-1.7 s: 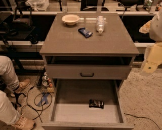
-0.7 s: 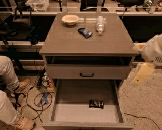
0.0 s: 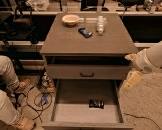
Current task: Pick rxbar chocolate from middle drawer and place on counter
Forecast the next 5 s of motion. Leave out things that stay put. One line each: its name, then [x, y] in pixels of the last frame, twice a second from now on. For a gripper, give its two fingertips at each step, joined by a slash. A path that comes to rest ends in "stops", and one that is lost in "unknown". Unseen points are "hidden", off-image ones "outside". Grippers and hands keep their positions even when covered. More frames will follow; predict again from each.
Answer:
robot gripper: [125, 57]/[125, 89] [121, 66]/[120, 96] [116, 75]/[115, 103] [108, 85]/[106, 111] [106, 88]/[104, 113] [106, 88]/[104, 112] [107, 89]/[103, 111] [104, 91]/[100, 112] [99, 92]/[95, 113] [100, 92]/[95, 113] [101, 93]/[96, 114]

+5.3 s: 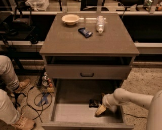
black rxbar chocolate bar: [96, 104] [97, 103] [97, 102] [100, 99] [105, 95] [105, 95] [108, 93] [116, 85] [121, 78] [125, 67] [130, 51]
robot gripper: [102, 94]/[96, 115] [100, 96]/[96, 110] [98, 97]/[96, 105] [101, 95]/[99, 103] [106, 90]/[105, 99] [106, 91]/[105, 99] [109, 88]/[108, 97] [117, 80]/[116, 90] [122, 73]/[121, 83] [126, 62]/[124, 72] [132, 47]/[128, 57]

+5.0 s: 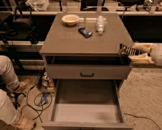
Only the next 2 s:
black rxbar chocolate bar: [130, 51] [125, 41] [119, 39] [113, 40] [107, 42]
robot gripper: [132, 47]/[128, 57] [127, 37]/[123, 46] [123, 30]/[117, 42] [119, 24]/[111, 42] [116, 18]/[106, 41]

